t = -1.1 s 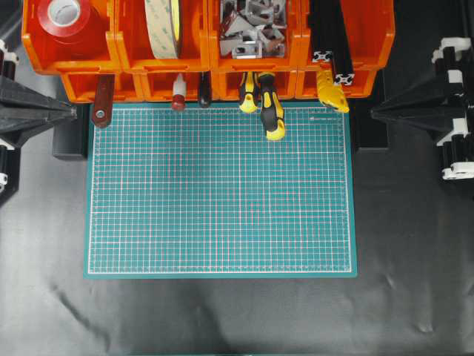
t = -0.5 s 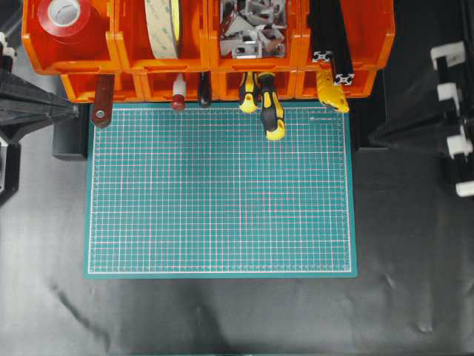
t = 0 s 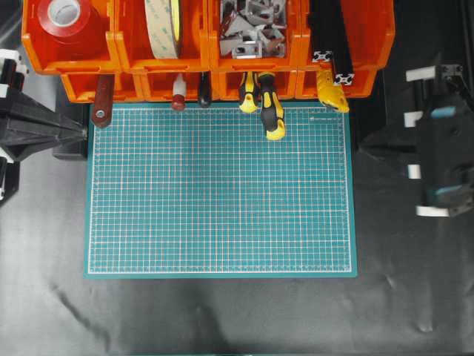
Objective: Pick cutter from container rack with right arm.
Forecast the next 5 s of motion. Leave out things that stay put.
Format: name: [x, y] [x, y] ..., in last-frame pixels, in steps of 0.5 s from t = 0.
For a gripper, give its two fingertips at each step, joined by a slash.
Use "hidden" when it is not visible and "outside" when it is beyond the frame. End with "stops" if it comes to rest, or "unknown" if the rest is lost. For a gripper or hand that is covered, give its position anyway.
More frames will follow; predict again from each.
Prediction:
yellow utility cutter: [327, 80] [327, 80] [327, 80] [327, 80] [327, 88] [328, 105] [319, 127] [279, 163] [239, 199] [224, 211] [226, 207]
robot's left gripper: [89, 130]/[88, 136] [80, 129]/[79, 134] [78, 129]/[77, 135] [59, 121]/[58, 127] [60, 117]/[59, 123] [58, 116]/[57, 122] [48, 109]/[47, 114] [37, 106]/[36, 112] stops
robot's right gripper: [359, 162]/[358, 152] [352, 153]/[352, 144] [337, 165]/[337, 118] [322, 139]/[323, 97] [320, 127]/[322, 104] [320, 138]/[323, 115] [326, 189]/[330, 163] [297, 299]/[295, 276] [243, 277]/[235, 259] [219, 241]/[210, 222] [223, 240]/[214, 222]

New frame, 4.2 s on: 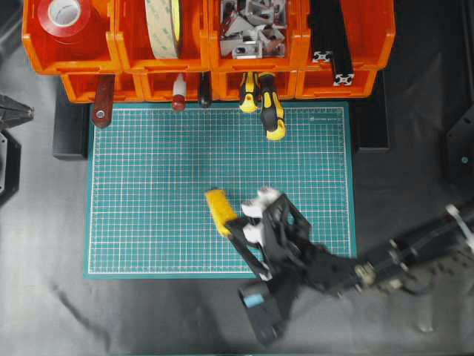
yellow utility cutter: [224, 214] [225, 210] [226, 206] [227, 202] [237, 198] stops
robot's left gripper: [34, 110]/[33, 116] [36, 108]/[35, 114] [36, 108]/[35, 114] [36, 108]/[35, 114] [36, 109]/[35, 115] [36, 114]/[35, 119] [35, 122]/[33, 128] stops
robot's right gripper: [228, 259]/[220, 241] [220, 236]/[211, 217] [224, 241]/[215, 222] [234, 263]/[217, 223] [246, 268]/[232, 222] [275, 283]/[267, 225] [341, 238]/[332, 173] [387, 199]/[378, 134] [390, 194]/[381, 130] stops

